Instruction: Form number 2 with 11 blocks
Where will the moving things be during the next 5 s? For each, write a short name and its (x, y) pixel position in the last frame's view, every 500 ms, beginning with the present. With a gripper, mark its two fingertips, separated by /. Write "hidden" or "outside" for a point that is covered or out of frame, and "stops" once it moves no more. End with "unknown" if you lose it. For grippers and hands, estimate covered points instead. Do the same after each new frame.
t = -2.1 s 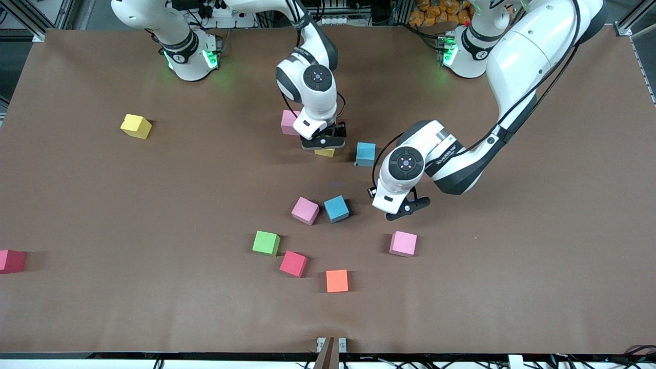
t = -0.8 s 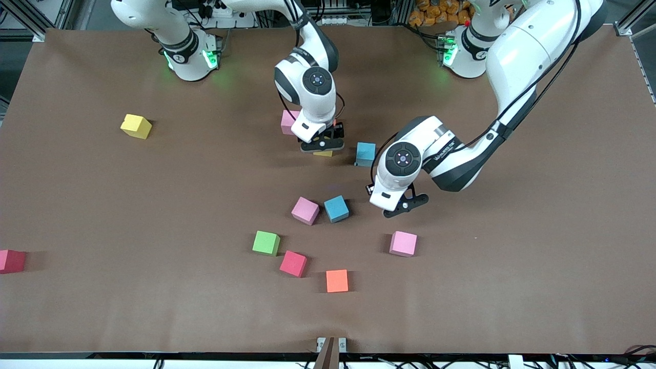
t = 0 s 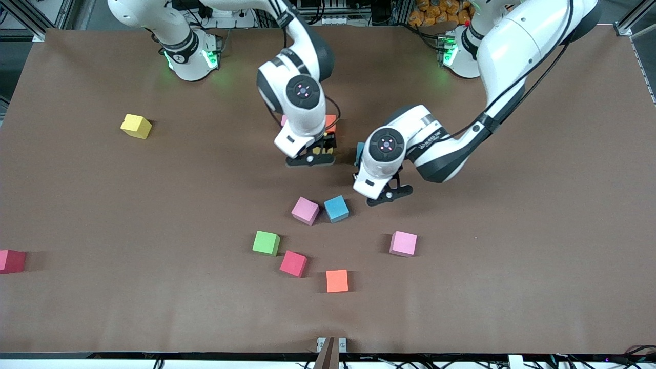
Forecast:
robot's left gripper: (368, 179)/(384, 174) (355, 170)/(372, 166) (344, 166)/(361, 163) (332, 167)/(348, 165) (326, 173)/(342, 171) (320, 167)/(336, 167) (318, 165)/(333, 165) (315, 163)/(330, 163) (314, 161)/(329, 162) (315, 162)/(330, 162) (307, 157)/(332, 156)
robot's right gripper: (297, 152)/(325, 150) (275, 180)/(305, 180) (257, 209)/(287, 211) (242, 228)/(272, 232) (241, 241)/(270, 246) (243, 244)/(272, 249) (244, 242)/(273, 246) (250, 239)/(278, 244) (252, 238)/(280, 243) (252, 242)/(280, 246) (252, 244)/(279, 247)

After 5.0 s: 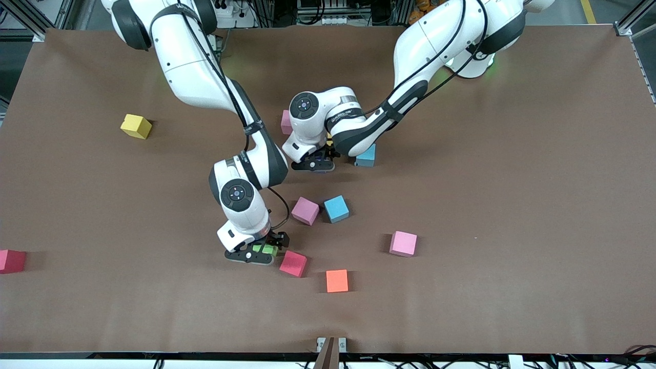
green block: (266, 243) (265, 243) (264, 241) (265, 235) (269, 222) (280, 204) (282, 187) (277, 183) (279, 179) (285, 159) (282, 160)
robot's left gripper: (307, 157)/(332, 156) (306, 161)/(331, 159) (310, 168)/(337, 163) (357, 191)/(382, 178) (415, 226)/(434, 203) (426, 238)/(437, 211) (429, 251)/(434, 223) (422, 253)/(427, 225) (444, 264)/(444, 235) (464, 270)/(462, 241) (465, 270)/(463, 241)
robot's right gripper: (251, 244)/(279, 247) (254, 247)/(274, 249) (255, 246)/(271, 247) (255, 239)/(272, 238) (258, 229)/(275, 228) (276, 209)/(291, 200) (274, 192)/(286, 179) (269, 193)/(272, 176) (285, 191)/(283, 175) (289, 166)/(287, 151) (285, 166)/(285, 152)

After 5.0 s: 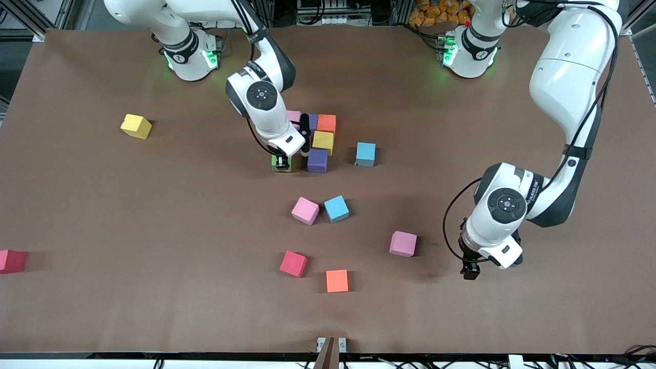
green block: (282, 160) (289, 159) (295, 159) (297, 158) (299, 157) (301, 156) stops
robot's right gripper: (285, 166)/(285, 152) (294, 166)/(294, 152) (298, 164)/(299, 150) (301, 164)/(301, 150) (303, 162)/(304, 148) (305, 161)/(306, 148) stops

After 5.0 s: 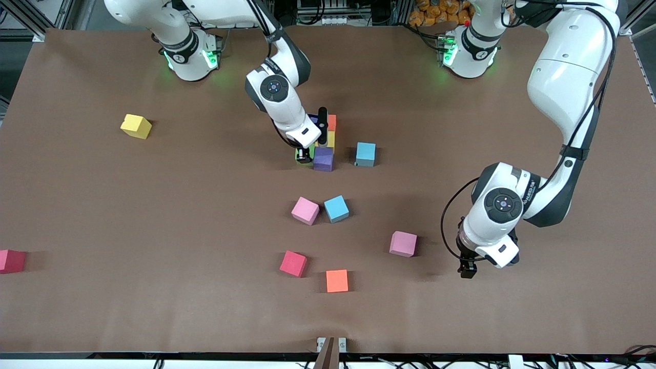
robot's left gripper: (463, 269)/(461, 239) (463, 269)/(461, 239) (463, 269)/(461, 239) (463, 269)/(461, 240) (463, 269)/(461, 240) (463, 269)/(461, 240) (463, 269)/(461, 240) (457, 267)/(455, 238) (446, 264)/(446, 235) (411, 253)/(419, 226) (403, 251)/(414, 225)
robot's right gripper: (308, 160)/(309, 147) (308, 162)/(309, 147) (307, 165)/(308, 149) (306, 167)/(307, 151) (307, 168)/(308, 151) (306, 170)/(307, 147) (307, 168)/(308, 144) (303, 170)/(305, 144) (285, 187)/(290, 158) (267, 204)/(275, 175) (245, 207)/(261, 179)

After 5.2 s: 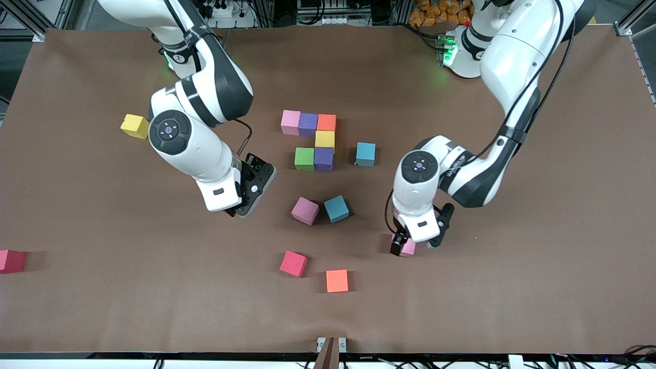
blue block: (336, 209) (336, 209) (336, 209) (336, 209) (336, 209) (337, 209) (338, 209) (340, 208) (345, 209) (341, 198) (322, 177)
robot's left gripper: (399, 249)/(411, 224) (372, 223)/(387, 199) (343, 197)/(367, 182) (328, 192)/(352, 180) (327, 206)/(348, 189) (327, 207)/(346, 190) (329, 211)/(348, 194) (332, 210)/(346, 197) (336, 211)/(348, 199) (334, 198)/(345, 187) (316, 178)/(325, 166)
robot's right gripper: (245, 208)/(263, 179) (239, 210)/(265, 185) (232, 213)/(262, 194) (222, 220)/(254, 203) stops

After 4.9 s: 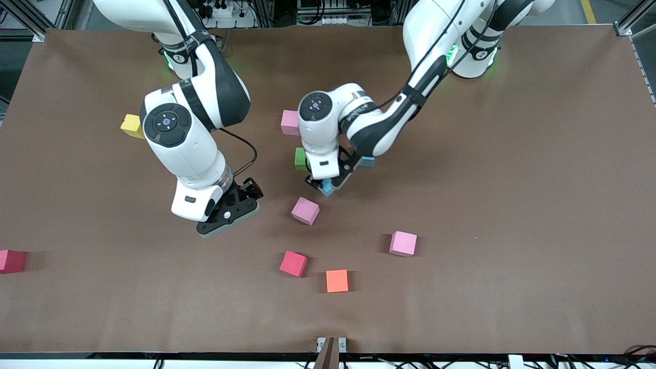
blue block: (327, 182) (308, 161) (297, 156) (287, 150) (288, 154) (286, 154) (285, 152) (286, 153) (288, 154) (292, 158) (291, 160)
robot's left gripper: (321, 184)/(330, 171) (302, 162)/(310, 149) (292, 156)/(298, 143) (282, 151)/(286, 138) (286, 154)/(287, 140) (284, 157)/(285, 143) (282, 154)/(283, 141) (284, 155)/(284, 142) (286, 155)/(286, 142) (291, 161)/(291, 148) (289, 162)/(289, 149)

